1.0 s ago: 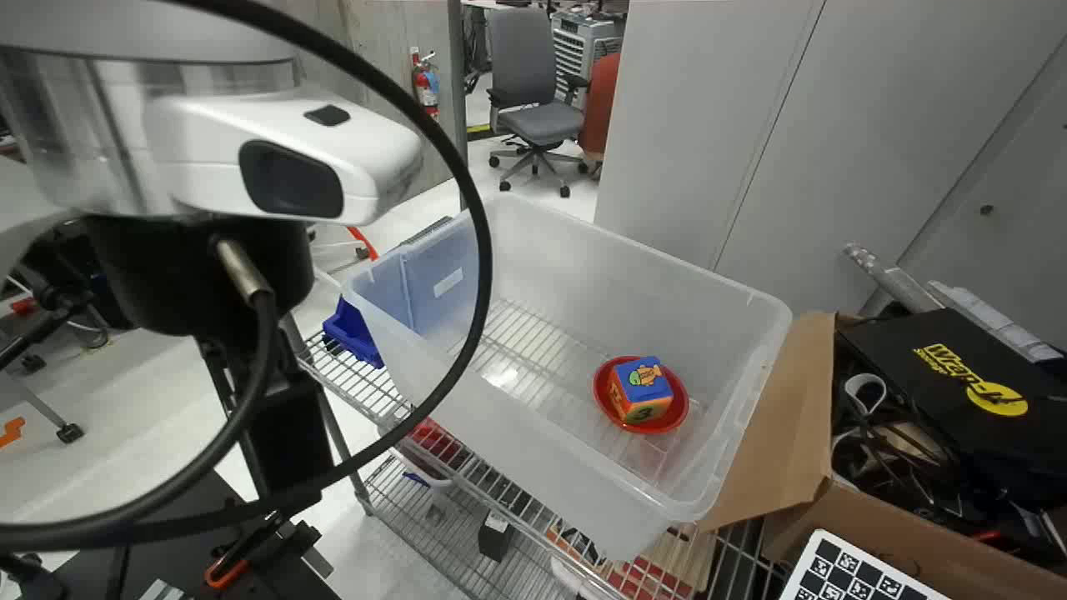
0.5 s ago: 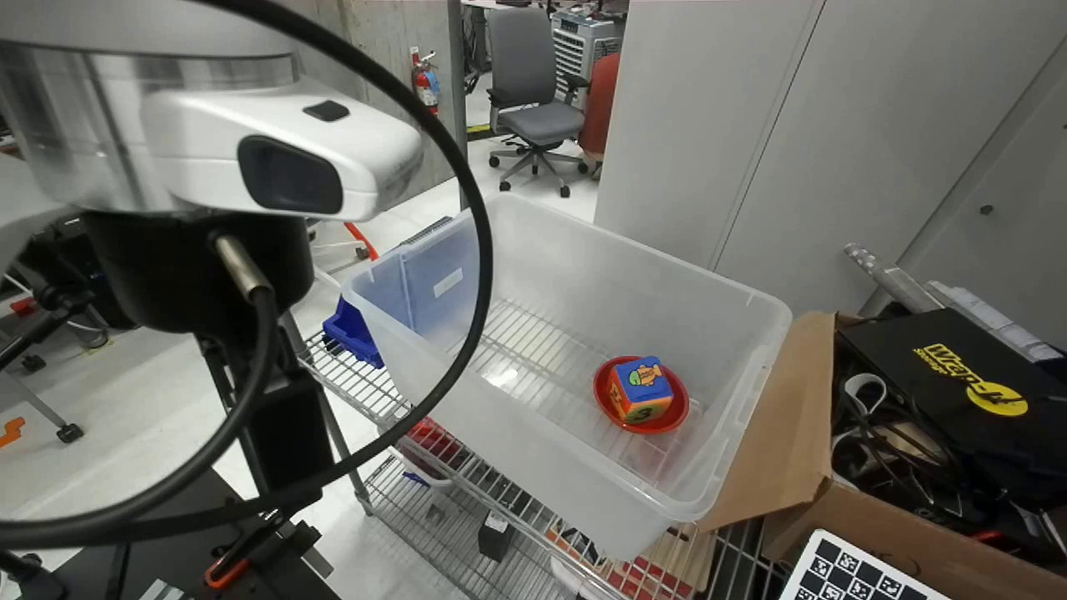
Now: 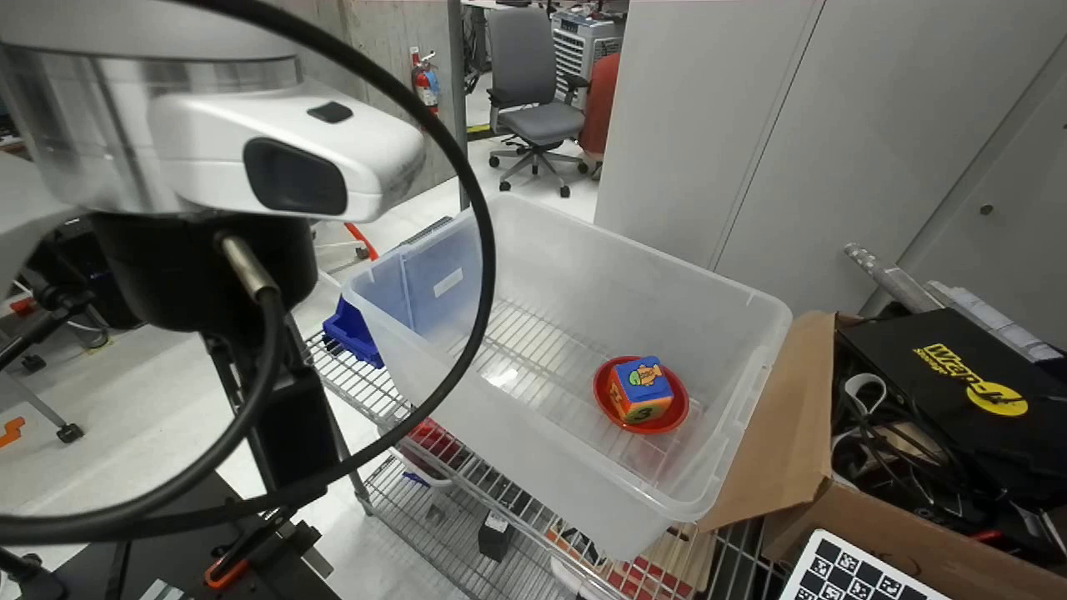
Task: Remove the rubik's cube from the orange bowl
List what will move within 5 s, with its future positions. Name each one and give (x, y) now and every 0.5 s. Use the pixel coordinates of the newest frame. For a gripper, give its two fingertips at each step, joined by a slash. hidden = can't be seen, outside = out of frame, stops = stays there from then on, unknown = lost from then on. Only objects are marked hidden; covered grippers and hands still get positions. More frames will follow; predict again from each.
multicoloured toy cube: (640, 390) (640, 390) (640, 390) (640, 390) (640, 390) (640, 390) (640, 393) (647, 402) (640, 386) (618, 348) (588, 348)
gripper: (308, 498)/(262, 406) (439, 374)/(386, 311) (551, 343)/(507, 293) (613, 331)/(579, 286) (642, 355)/(617, 310) (658, 395)/(638, 352) (652, 414)/(631, 374) (654, 417)/(642, 395) (651, 402)/(650, 401) (643, 348)/(642, 347) (602, 322)/(600, 321)

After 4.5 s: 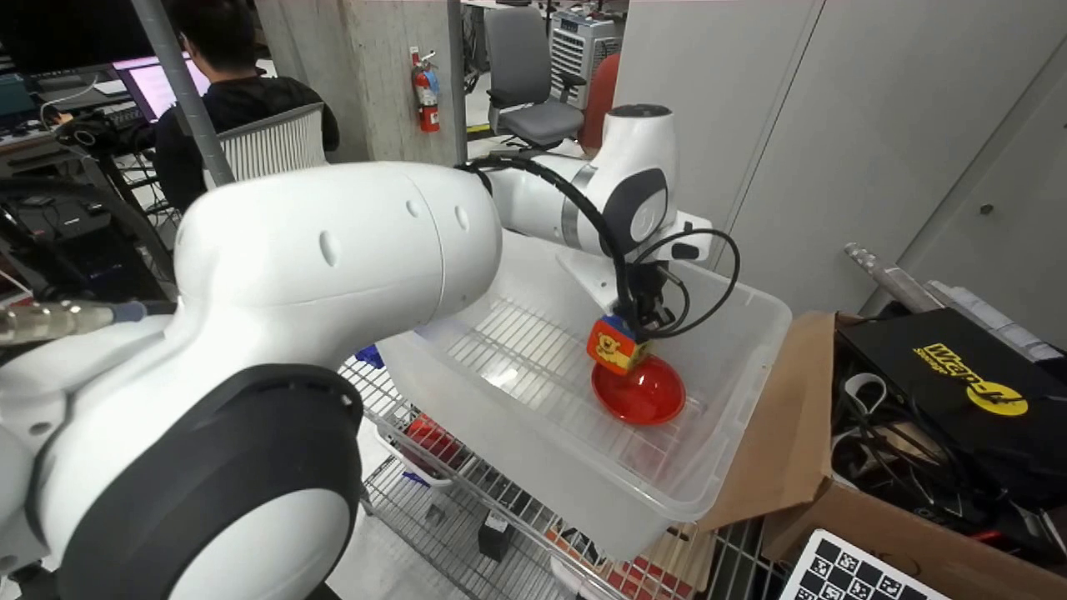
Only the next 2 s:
multicoloured toy cube: (617, 345) (586, 348) (556, 351) (545, 346) (536, 341)
gripper: (642, 343)/(641, 342) (598, 324)/(597, 323) (581, 358)/(580, 357) (584, 355)/(574, 347) (583, 348)/(553, 326)

